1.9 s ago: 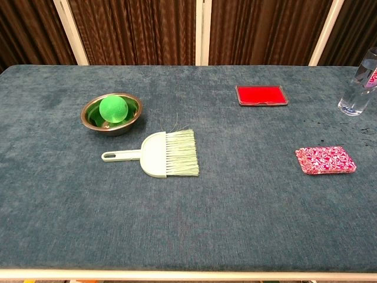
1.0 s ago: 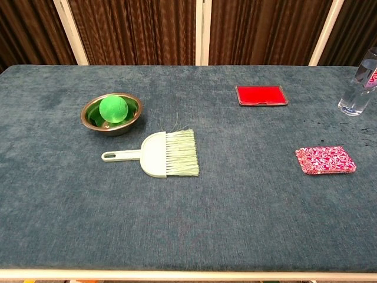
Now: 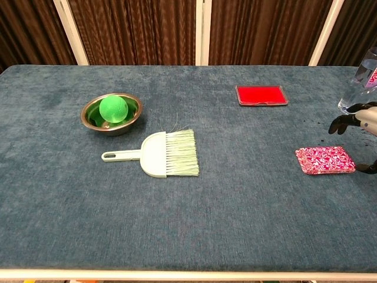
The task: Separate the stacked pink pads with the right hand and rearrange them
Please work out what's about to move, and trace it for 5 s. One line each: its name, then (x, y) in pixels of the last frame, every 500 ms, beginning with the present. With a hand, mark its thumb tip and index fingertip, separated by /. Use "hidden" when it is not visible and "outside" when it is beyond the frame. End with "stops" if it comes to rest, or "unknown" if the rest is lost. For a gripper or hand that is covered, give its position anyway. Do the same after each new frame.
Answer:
pink patterned pad: (327, 159) (327, 159) (327, 159) (327, 159) (327, 159) (326, 158) (324, 148) (314, 128) (298, 123) (293, 129) (293, 130)
right robot hand: (356, 167)/(330, 133) (338, 169)/(313, 136) (338, 171)/(314, 139) (335, 173)/(312, 142) (333, 173)/(313, 147) (332, 172)/(314, 147) (328, 162)/(312, 137) (319, 141)/(303, 116) (305, 134)/(289, 112) (300, 137)/(283, 115) (305, 133)/(285, 107)

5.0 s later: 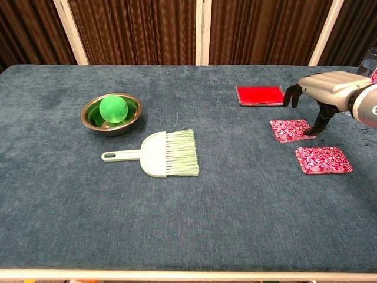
pink patterned pad: (325, 160) (325, 160) (325, 160) (325, 160) (324, 160) (324, 160) (324, 158) (320, 153) (297, 151) (270, 154) (266, 156)
right robot hand: (305, 133)/(285, 107) (334, 155)/(309, 125) (344, 170)/(319, 139) (338, 173)/(313, 143) (333, 174)/(310, 147) (330, 175)/(310, 149) (330, 173)/(311, 147) (326, 168)/(307, 142) (303, 165)/(284, 138) (276, 167)/(257, 142) (273, 164)/(249, 134)

